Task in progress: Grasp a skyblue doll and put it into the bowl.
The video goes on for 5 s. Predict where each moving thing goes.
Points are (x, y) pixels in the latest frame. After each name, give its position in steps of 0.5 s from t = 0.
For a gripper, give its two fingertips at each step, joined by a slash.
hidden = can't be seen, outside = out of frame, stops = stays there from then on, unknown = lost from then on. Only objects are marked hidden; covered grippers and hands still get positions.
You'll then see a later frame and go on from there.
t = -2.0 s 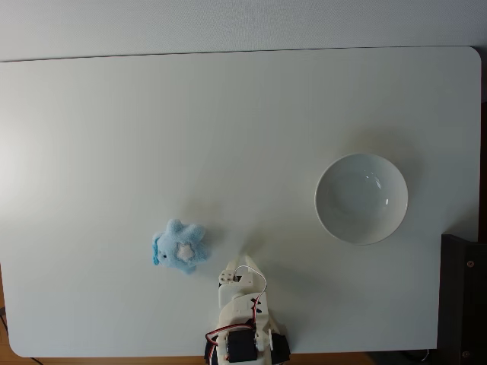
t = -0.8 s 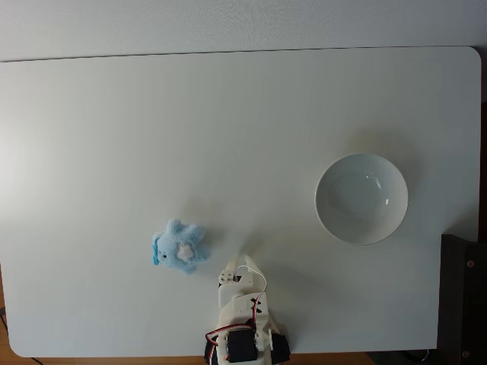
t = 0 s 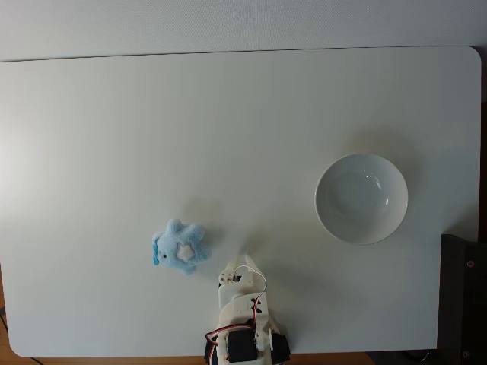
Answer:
gripper: (235, 231)/(236, 232) (231, 208)/(231, 209) (226, 227)/(226, 225) (197, 238)/(198, 219) (195, 243)/(204, 230) (192, 287)/(207, 279) (182, 249)/(210, 275) (185, 215)/(214, 268) (173, 221)/(208, 274) (172, 215)/(207, 267) (178, 217)/(211, 269)

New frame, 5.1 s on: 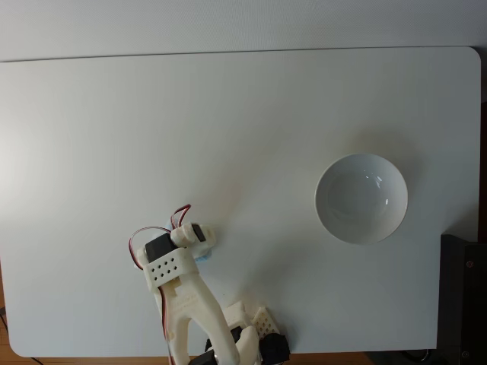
sky-blue plush doll: (180, 246) (181, 246) (187, 244) (190, 240) (209, 232) (232, 223) (271, 213) (336, 200) (375, 186) (386, 189) (381, 193)
gripper: (177, 214)/(210, 264) (176, 211)/(209, 261) (175, 206)/(194, 234) (171, 202)/(177, 210) (150, 192)/(157, 200) (172, 184)/(178, 192) (283, 173)/(280, 180) (363, 153)/(355, 161) (415, 141)/(404, 150) (426, 153)/(415, 161) (412, 154)/(402, 162)

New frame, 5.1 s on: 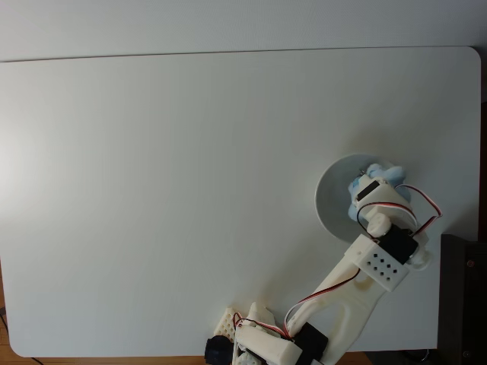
sky-blue plush doll: (379, 193) (374, 189) (366, 189) (363, 192) stops
gripper: (412, 154)/(401, 162) (412, 154)/(396, 166) (411, 159)/(363, 195) (438, 148)/(415, 162) (418, 124)/(417, 125) (259, 187)/(259, 187) outside (247, 305)/(247, 304) (247, 237)/(247, 238) (247, 220)/(247, 221) (247, 223)/(247, 223)

